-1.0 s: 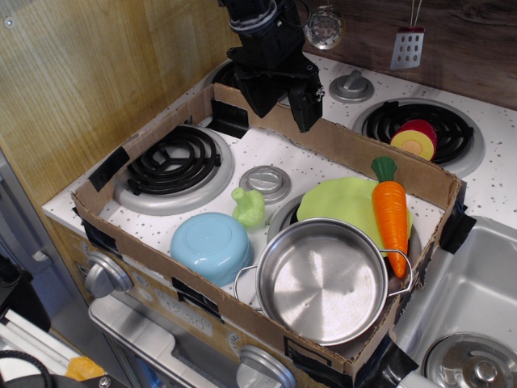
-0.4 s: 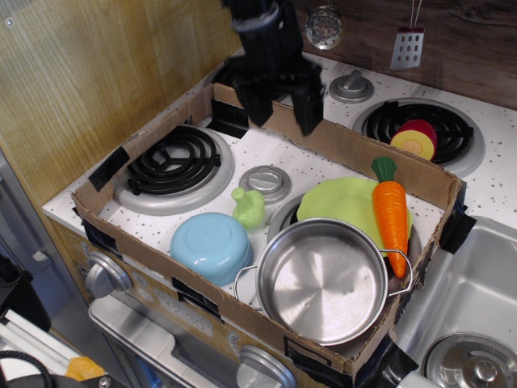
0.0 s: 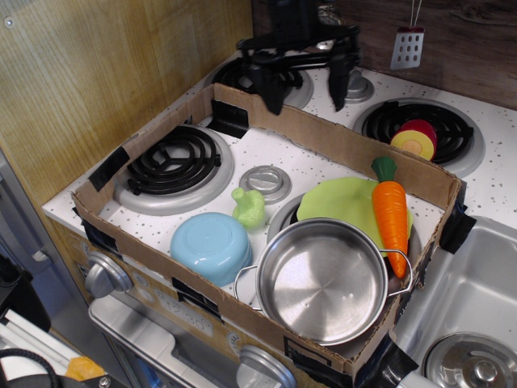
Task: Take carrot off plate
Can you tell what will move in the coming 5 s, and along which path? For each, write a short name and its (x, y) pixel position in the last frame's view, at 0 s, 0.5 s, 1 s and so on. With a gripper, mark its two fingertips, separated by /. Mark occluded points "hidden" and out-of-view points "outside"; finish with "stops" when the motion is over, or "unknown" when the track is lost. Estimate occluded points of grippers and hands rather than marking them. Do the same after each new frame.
orange toy carrot: (391, 215) (391, 215) (391, 215) (391, 215) (391, 215) (385, 211) (390, 200) (369, 162) (347, 124) (278, 90) (251, 116)
black robot gripper: (275, 113)/(338, 110) (313, 158)/(382, 156) (340, 195)/(412, 196) (347, 202)/(416, 206) (351, 213)/(417, 221) (356, 215)/(406, 222) (364, 211)/(412, 201) (343, 176)/(391, 167) (322, 141)/(371, 132) (260, 105)/(301, 101) (238, 117)/(271, 130)

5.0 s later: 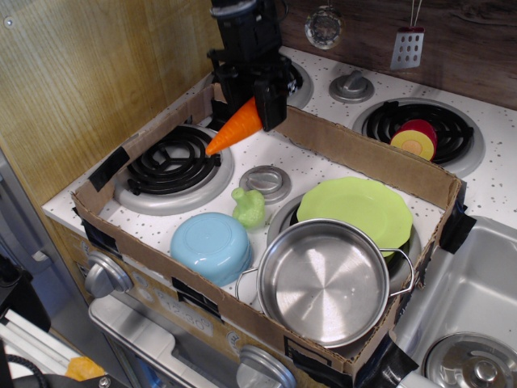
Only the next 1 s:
orange toy carrot: (251, 116) (253, 140) (244, 154)
black robot gripper: (238, 117)/(271, 130) (237, 143)/(272, 148) (229, 154)/(263, 158)

